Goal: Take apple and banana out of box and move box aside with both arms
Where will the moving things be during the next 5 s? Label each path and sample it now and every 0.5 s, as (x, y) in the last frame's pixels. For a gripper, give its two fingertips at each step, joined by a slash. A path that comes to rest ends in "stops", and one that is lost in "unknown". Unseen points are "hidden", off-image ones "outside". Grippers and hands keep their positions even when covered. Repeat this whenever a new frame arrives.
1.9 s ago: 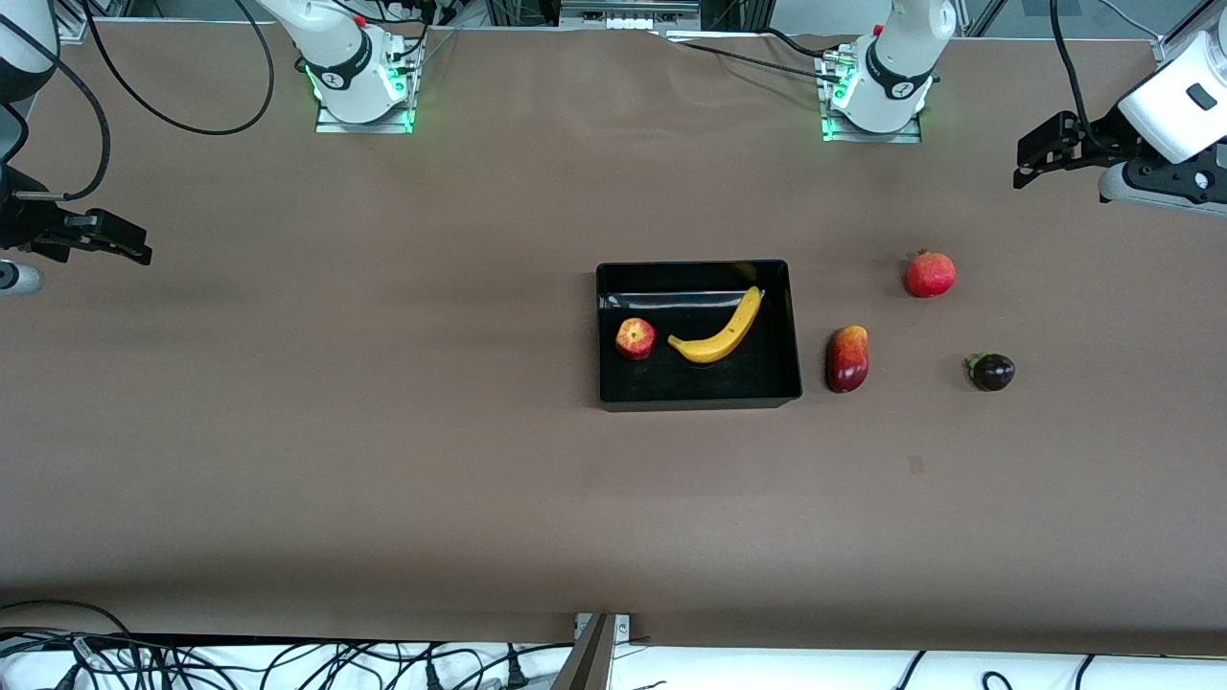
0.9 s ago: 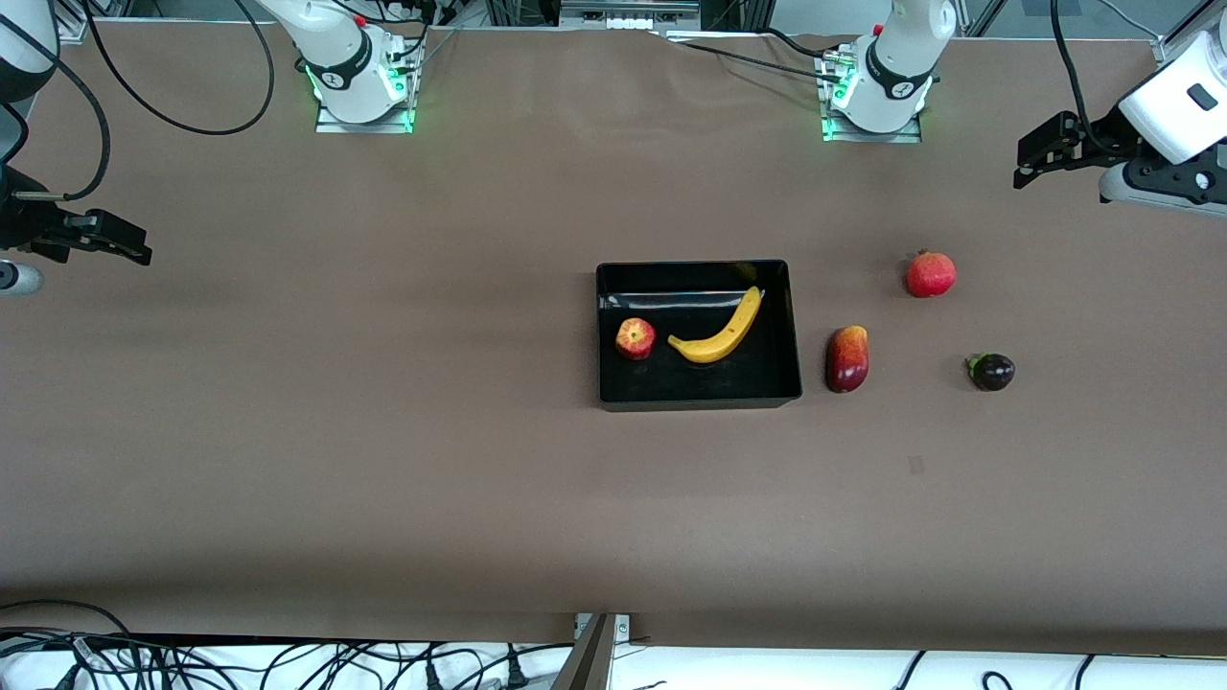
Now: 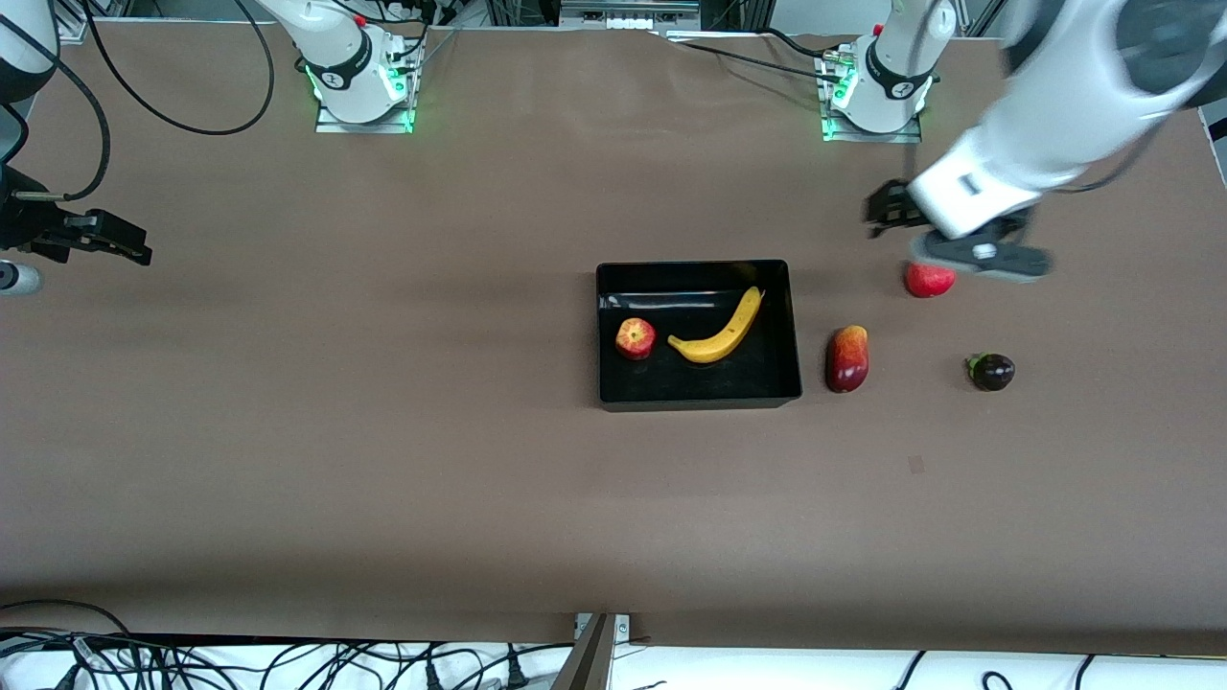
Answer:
robot's left gripper: (869, 233)/(939, 245) (724, 260)/(784, 264) (670, 288)/(725, 286) (630, 314)/(681, 310) (626, 341)/(675, 336) (612, 347)/(660, 344) (613, 346)/(657, 344) (618, 346)/(652, 347) (641, 328)/(679, 327) (746, 303)/(786, 307) (855, 309)/(891, 322)

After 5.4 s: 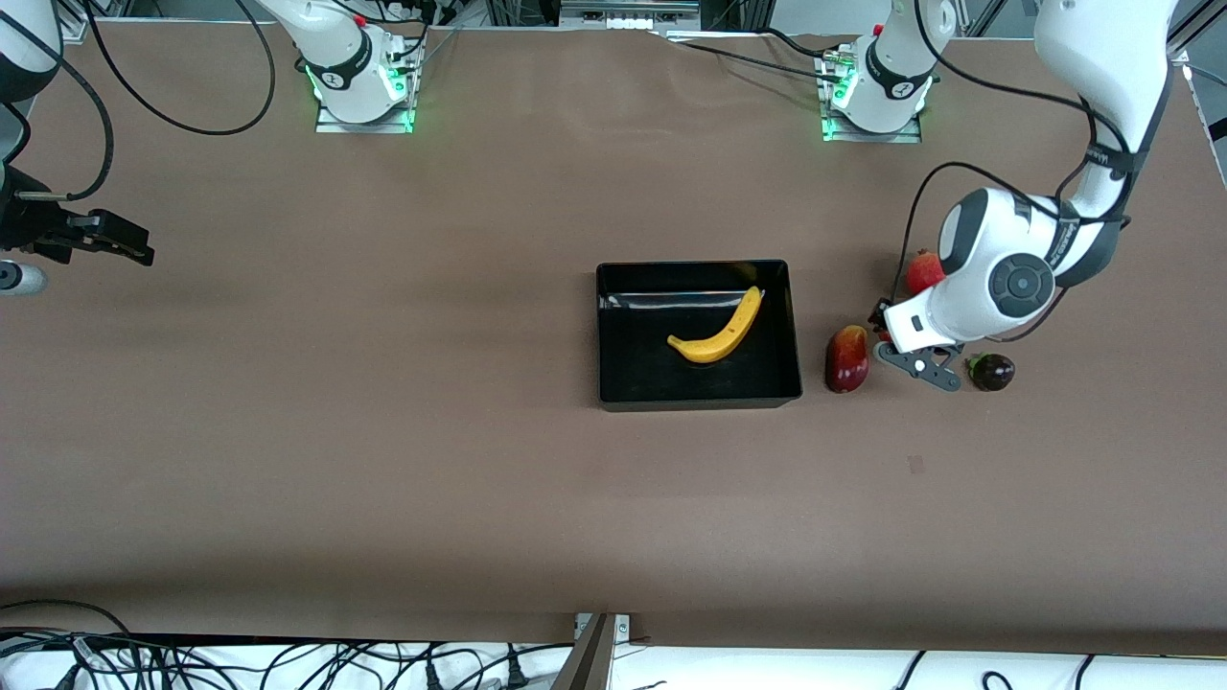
yellow banana: (723, 333) (723, 333) (723, 333) (723, 333) (723, 333) (723, 333) (722, 333) (718, 330) (711, 326) (711, 337) (748, 352)
robot's left gripper: (878, 329)/(911, 344) (885, 343)/(916, 360) (874, 330)/(922, 354) (766, 292)/(820, 312) (704, 309)/(752, 330) (705, 319)/(751, 343) (704, 321)/(749, 345) (701, 319)/(744, 342) (695, 318)/(731, 335) (705, 326)/(721, 333) (740, 333)/(757, 340)

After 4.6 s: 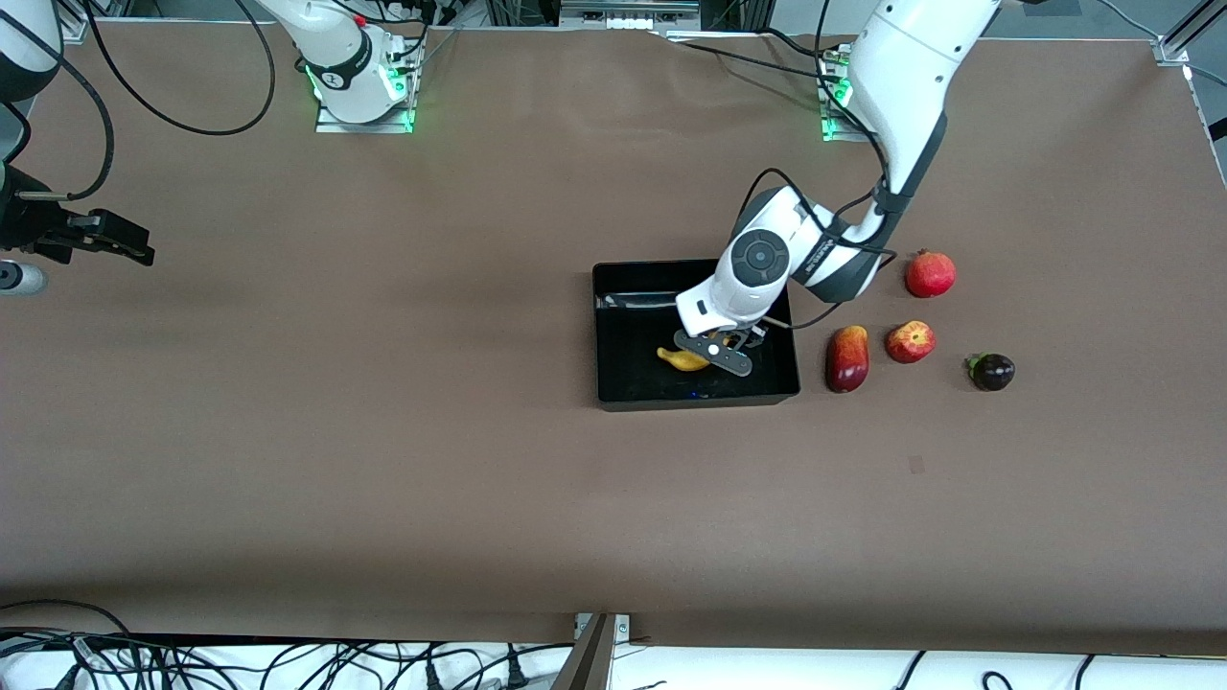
yellow banana: (713, 343) (763, 356) (839, 377) (915, 399) stops
black rectangular box: (696, 335) (696, 333) (696, 333) (696, 333) (696, 333) (696, 333) (696, 333) (696, 333) (691, 326) (593, 334) (438, 351)
robot's left gripper: (709, 329)/(725, 336) (758, 334)/(776, 341) (862, 351)/(879, 361) (921, 387)/(936, 400) (927, 402)/(951, 423) (974, 349)/(1026, 390) (1028, 223)/(1103, 250) (1028, 193)/(1105, 207) (1010, 193)/(1086, 204) (1015, 192)/(1092, 202) (992, 192)/(1069, 205)
robot's right gripper: (72, 256)/(147, 258) (72, 256)/(147, 258) (103, 260)/(178, 258) (164, 236)/(237, 225) (216, 264)/(286, 249) (301, 320)/(364, 304) (473, 347)/(531, 335) (564, 336)/(614, 325) (597, 342)/(604, 340) (474, 343)/(476, 343) (304, 361)/(306, 361)

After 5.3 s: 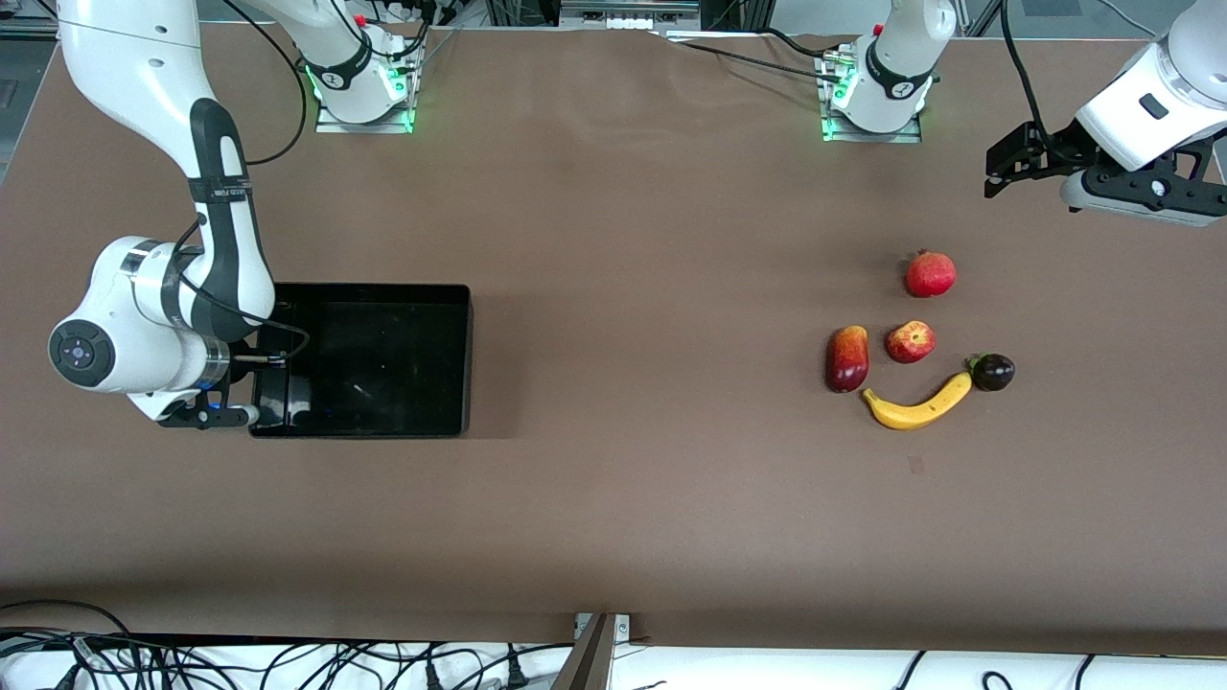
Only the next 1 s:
robot's right gripper: (274, 360)/(277, 360) (239, 340)/(267, 341) (132, 308)/(201, 308)

